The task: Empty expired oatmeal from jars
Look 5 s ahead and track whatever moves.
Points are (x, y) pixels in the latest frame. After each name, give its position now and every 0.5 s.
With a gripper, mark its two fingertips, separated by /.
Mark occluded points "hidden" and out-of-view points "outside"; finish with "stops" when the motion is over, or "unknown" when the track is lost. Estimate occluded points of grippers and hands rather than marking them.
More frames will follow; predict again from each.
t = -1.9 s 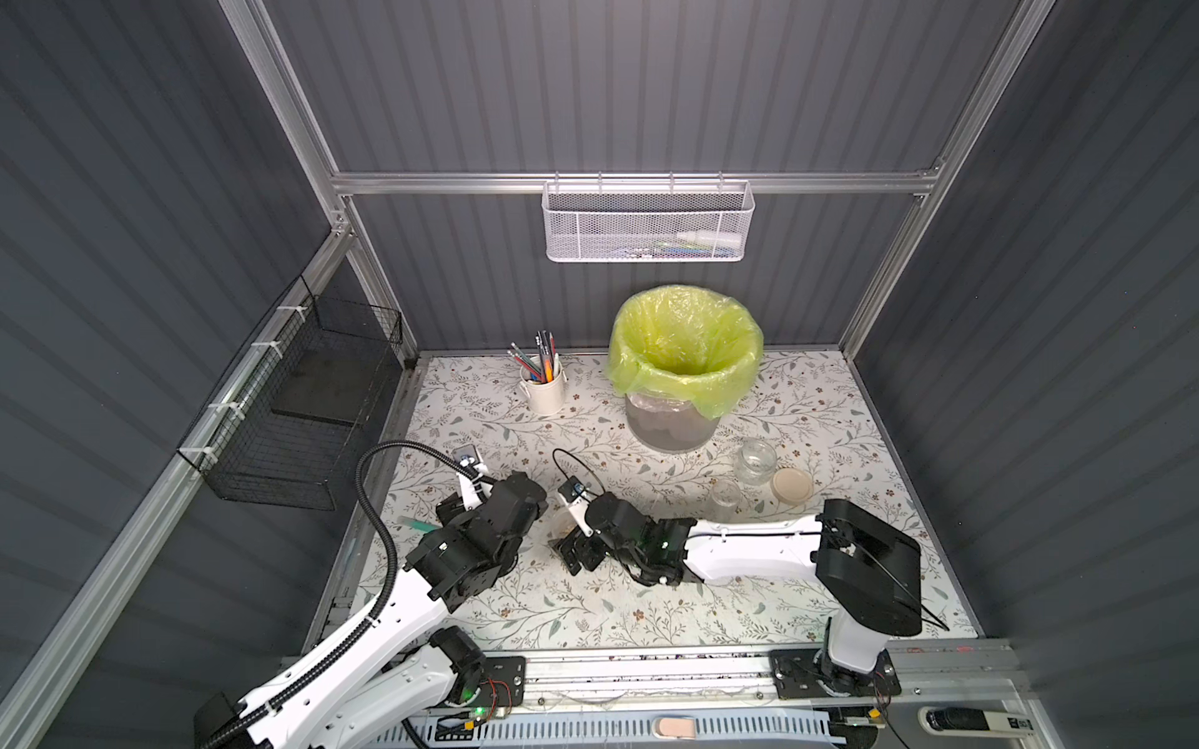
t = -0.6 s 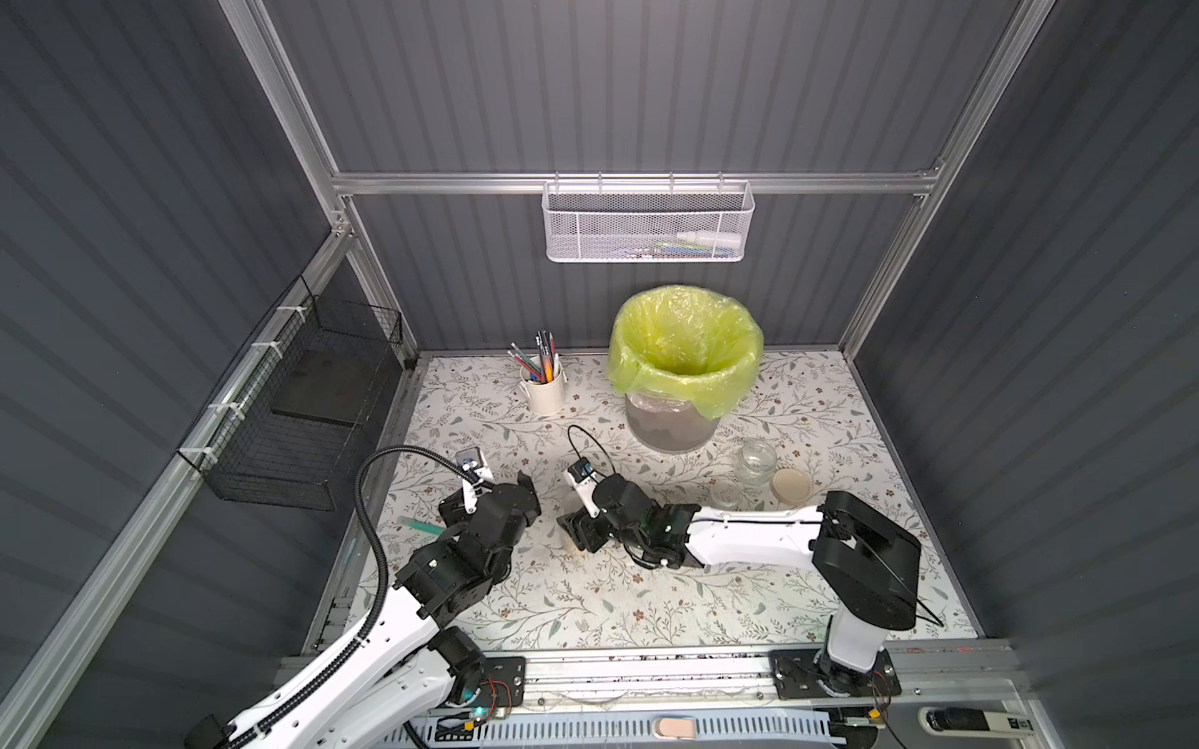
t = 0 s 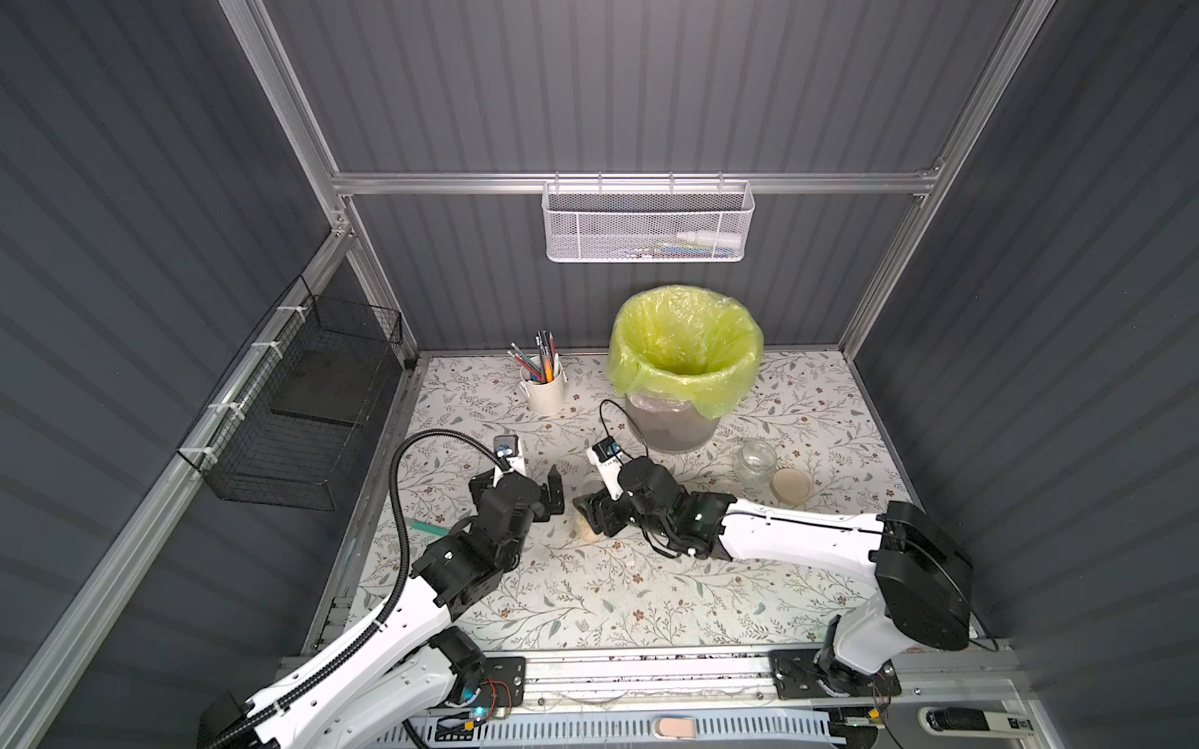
clear lidded jar of oatmeal: (588, 521) (623, 501) (644, 494) (651, 488) (641, 484) (637, 482) (638, 480) stops
left gripper: (487, 479)/(556, 474) (535, 472)/(583, 474) (574, 481)/(614, 493) (604, 488)/(638, 509) (616, 491)/(649, 515) (620, 490)/(652, 515) (621, 485)/(653, 510) (622, 479)/(654, 506) (621, 477)/(653, 503) stops
right gripper: (573, 502)/(598, 532) (614, 477)/(636, 509) (633, 468)/(655, 498) (639, 460)/(661, 490) (629, 456)/(652, 485) stops

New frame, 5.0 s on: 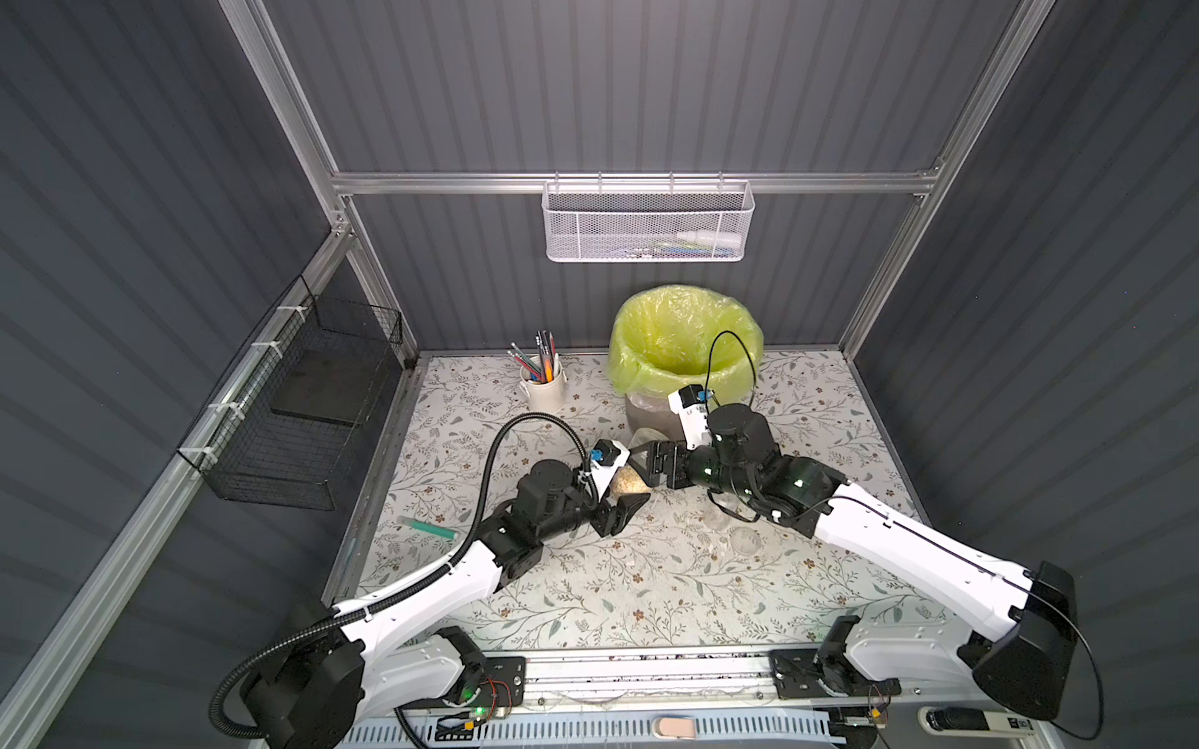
clear lidded jar of oatmeal: (639, 472) (650, 466) (660, 460) (669, 455) stops
left gripper: (620, 472)/(650, 496) (629, 463)/(656, 491) (638, 454)/(662, 486) (644, 448)/(667, 481) (652, 451)/(674, 485) (654, 453)/(676, 485) (658, 459)/(680, 491) (661, 464)/(684, 495) (658, 461)/(682, 491) stops
right gripper: (631, 448)/(648, 479) (649, 440)/(670, 467) (666, 433)/(692, 455) (678, 431)/(712, 449) (676, 433)/(712, 449) (678, 438)/(714, 453) (681, 450)/(712, 444) (683, 461)/(711, 437) (683, 465)/(717, 439) (689, 438)/(719, 418) (680, 437)/(714, 437)

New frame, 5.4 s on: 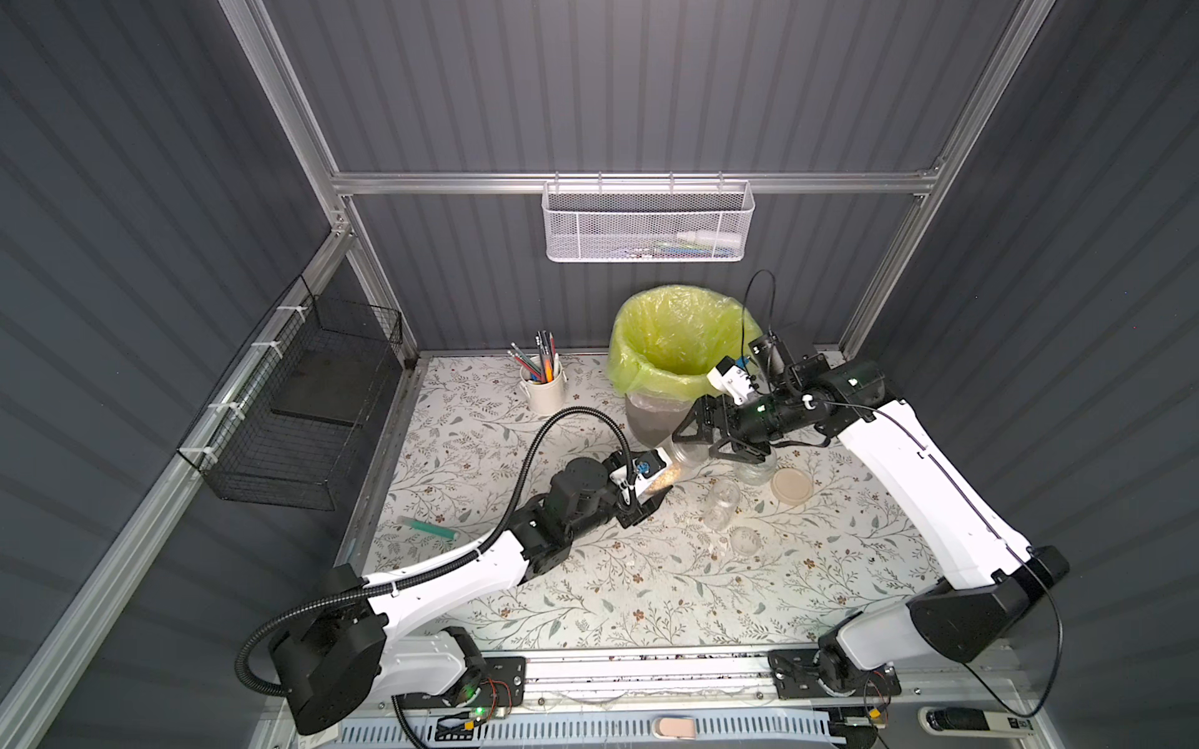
right gripper: (673, 436)/(710, 453) (669, 440)/(709, 451) (669, 449)/(701, 452) (669, 459)/(697, 444) (671, 467)/(701, 438) (682, 464)/(714, 434) (699, 427)/(721, 422) (686, 431)/(717, 442) (674, 437)/(711, 449) (665, 440)/(704, 451) (665, 446)/(699, 451)

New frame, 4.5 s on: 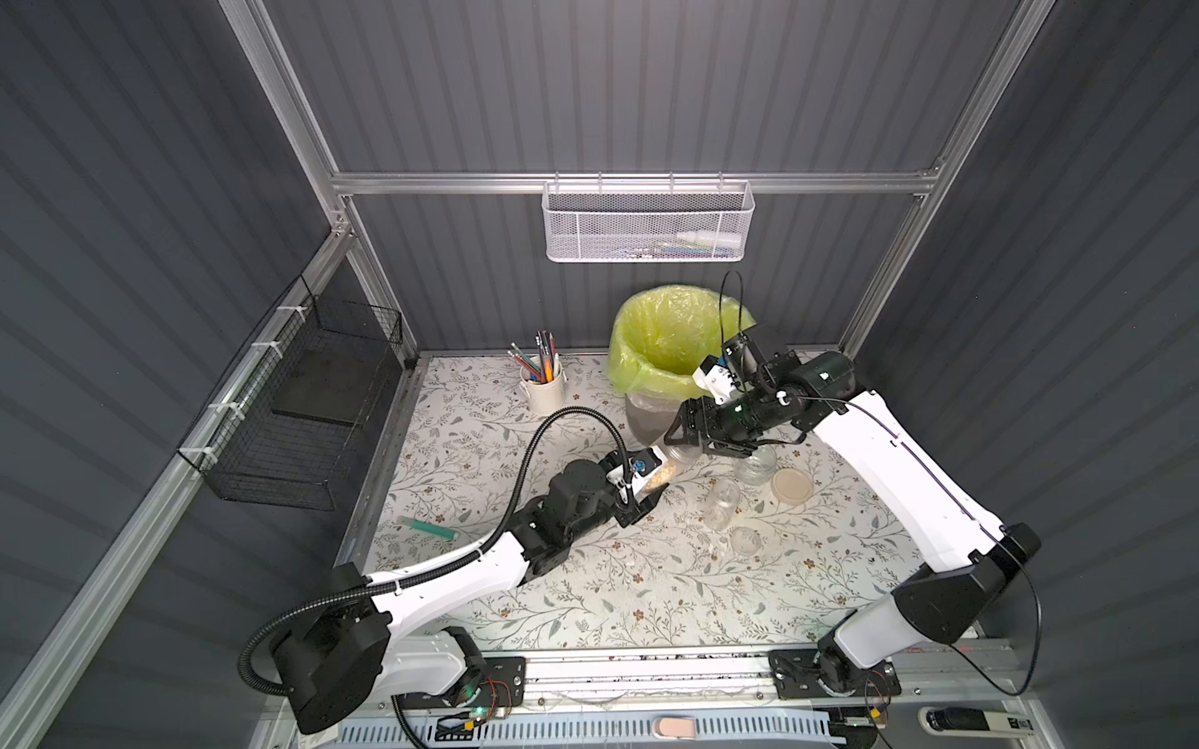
right gripper: (665, 440)/(704, 451) (665, 446)/(699, 451) (671, 470)/(696, 442) (676, 478)/(701, 440) (682, 464)/(709, 442) (689, 446)/(718, 444) (692, 429)/(722, 445) (677, 422)/(711, 444) (672, 425)/(708, 445) (671, 435)/(707, 451) (669, 439)/(704, 448)

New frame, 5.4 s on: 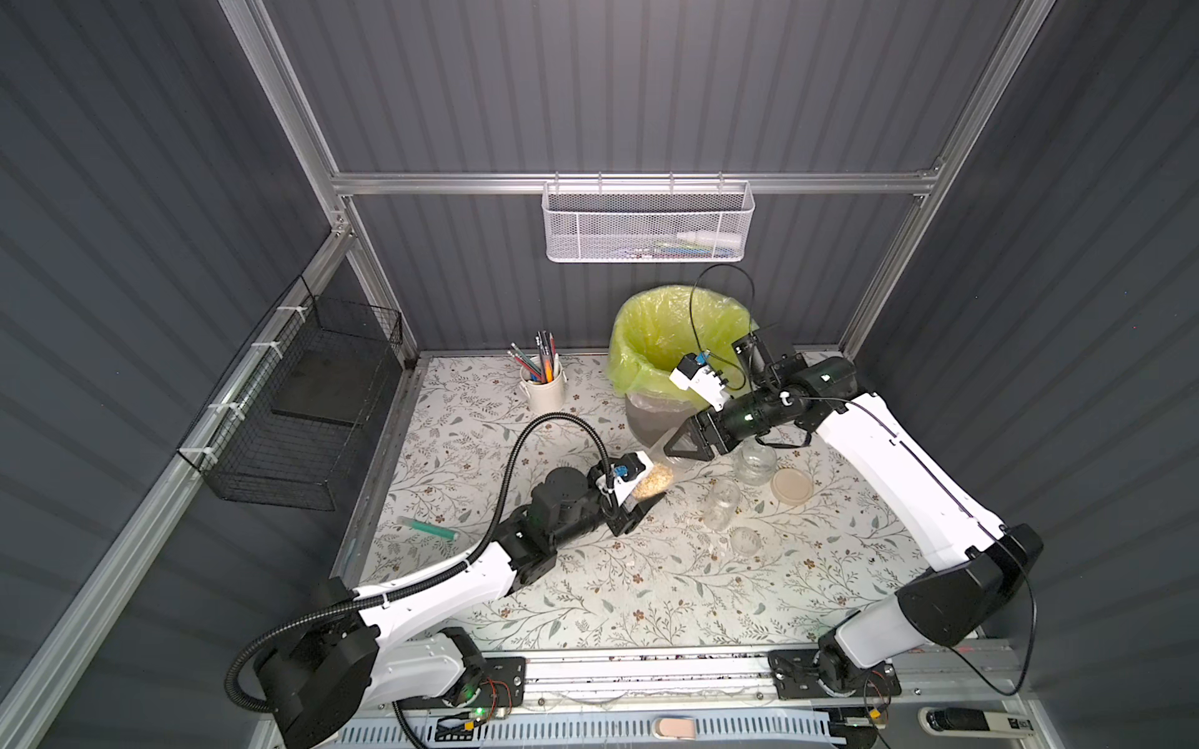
right gripper: (663, 451)/(689, 444) (665, 460)/(685, 437) (668, 466)/(684, 432) (673, 466)/(691, 431) (682, 445)/(700, 424) (691, 424)/(712, 428) (687, 427)/(718, 448) (681, 422)/(713, 443) (678, 423)/(712, 442) (678, 426)/(711, 443) (680, 434)/(706, 435)

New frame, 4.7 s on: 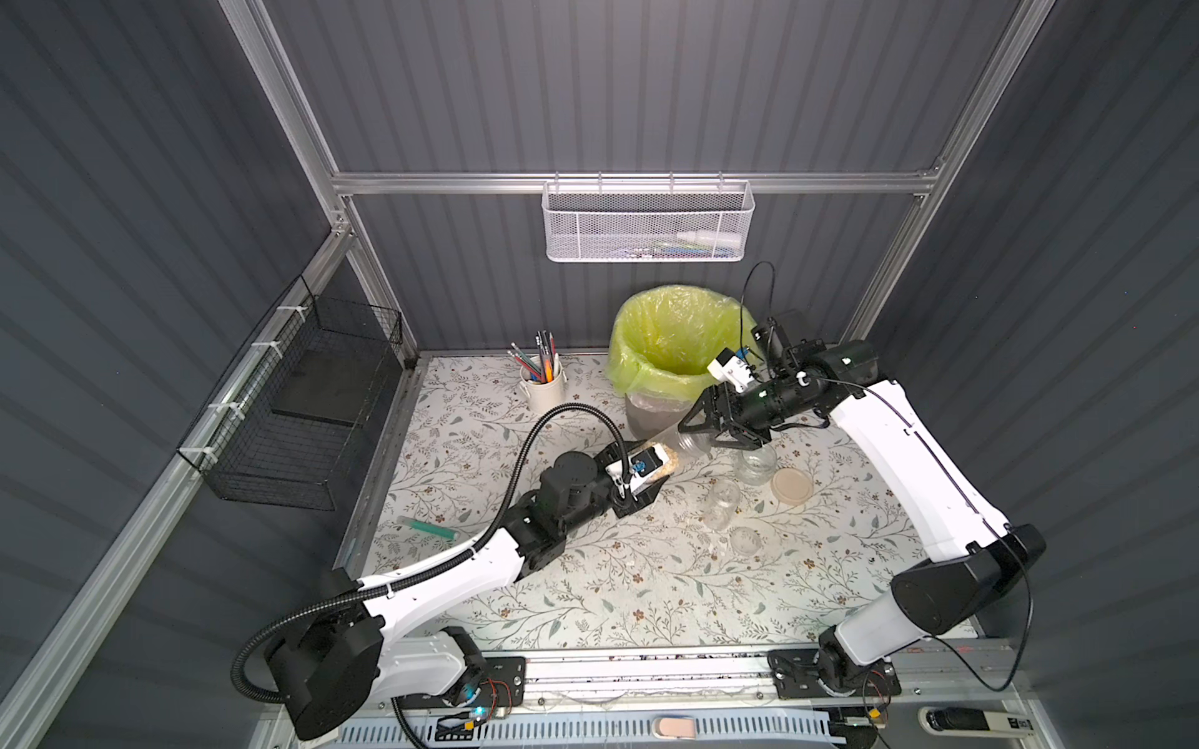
right gripper: (678, 427)/(710, 442) (681, 438)/(703, 430) (684, 448)/(696, 420) (687, 449)/(694, 417) (689, 450)/(693, 416) (685, 453)/(690, 419) (682, 453)/(686, 415) (689, 439)/(702, 403) (701, 417)/(724, 411) (702, 422)/(727, 444) (692, 422)/(719, 448)

